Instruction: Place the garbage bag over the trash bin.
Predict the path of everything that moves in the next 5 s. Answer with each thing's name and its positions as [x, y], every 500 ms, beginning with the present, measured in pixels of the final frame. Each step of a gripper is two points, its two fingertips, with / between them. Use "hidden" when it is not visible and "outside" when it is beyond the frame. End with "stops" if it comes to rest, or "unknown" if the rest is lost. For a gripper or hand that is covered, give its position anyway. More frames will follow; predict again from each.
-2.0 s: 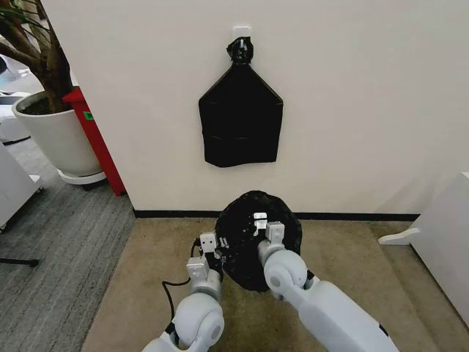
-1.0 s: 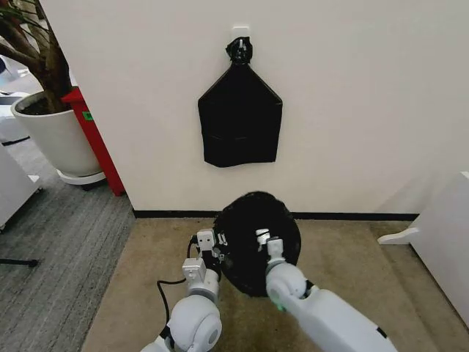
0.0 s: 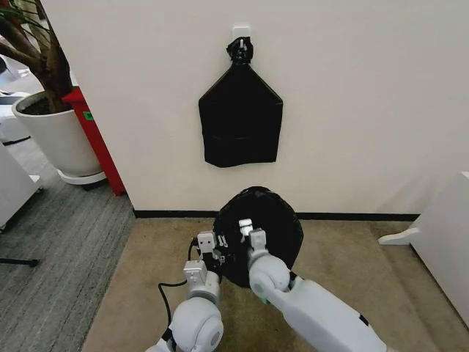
black garbage bag: [258, 236] [254, 235] [245, 233] [245, 239] [246, 239] [251, 240] [255, 242] [260, 244] [259, 243] [250, 237] [255, 240]
pale round trash bin: [257, 238] [253, 237] [244, 235] [245, 238] [245, 238] [249, 239] [253, 240] [258, 242] [257, 243] [248, 237] [254, 240]
robot's left gripper: [219, 225]/[219, 225] [216, 225]/[216, 225] [208, 223]/[208, 223] [211, 221]/[211, 221] [214, 219]/[214, 219] [219, 219]/[220, 219] [221, 221]/[222, 222] [227, 228]/[228, 228] [225, 226]/[225, 227] [215, 220]/[215, 220] [217, 218]/[217, 218]
robot's right gripper: [236, 227]/[236, 227] [238, 218]/[234, 219] [254, 204]/[235, 207] [280, 148]/[254, 167] [274, 160]/[265, 188] [270, 166]/[263, 193] [266, 173]/[260, 199] [251, 167]/[246, 192] [243, 167]/[237, 192] [253, 161]/[247, 187] [260, 167]/[253, 192]

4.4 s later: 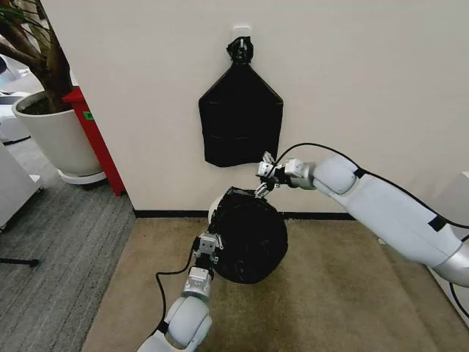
black garbage bag: [248, 236] [254, 239] [260, 242] [258, 243] [248, 238] [247, 240] [254, 234] [255, 230] [255, 236] [251, 263] [246, 262]
pale round trash bin: [247, 236] [253, 239] [259, 242] [257, 243] [248, 239] [247, 242] [254, 236] [256, 232] [256, 239] [251, 266] [246, 265]
robot's left gripper: [216, 221]/[216, 221] [215, 219]/[216, 219] [225, 225]/[226, 225] [226, 230]/[227, 230] [211, 221]/[211, 221] [212, 238]/[212, 238] [220, 240]/[221, 240] [222, 244]/[222, 244] [225, 252]/[225, 251] [218, 277]/[218, 276] [210, 273]/[214, 269]
robot's right gripper: [250, 162]/[244, 188] [260, 166]/[253, 192] [255, 164]/[249, 189] [253, 166]/[247, 190] [259, 167]/[253, 192] [269, 146]/[246, 164] [297, 166]/[268, 173] [325, 195]/[295, 195] [324, 208]/[294, 208] [319, 210]/[289, 211] [315, 207]/[286, 209]

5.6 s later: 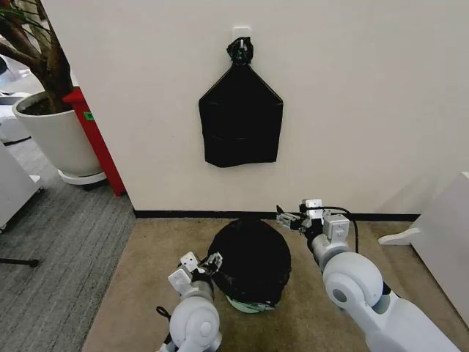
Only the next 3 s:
robot's left gripper: [194, 263]/[214, 249] [185, 259]/[209, 244] [176, 223]/[203, 215] [164, 182]/[190, 185] [167, 186]/[192, 188] stops
robot's right gripper: [309, 203]/[280, 205] [306, 202]/[277, 204] [306, 195]/[277, 195] [314, 198]/[285, 200] stops

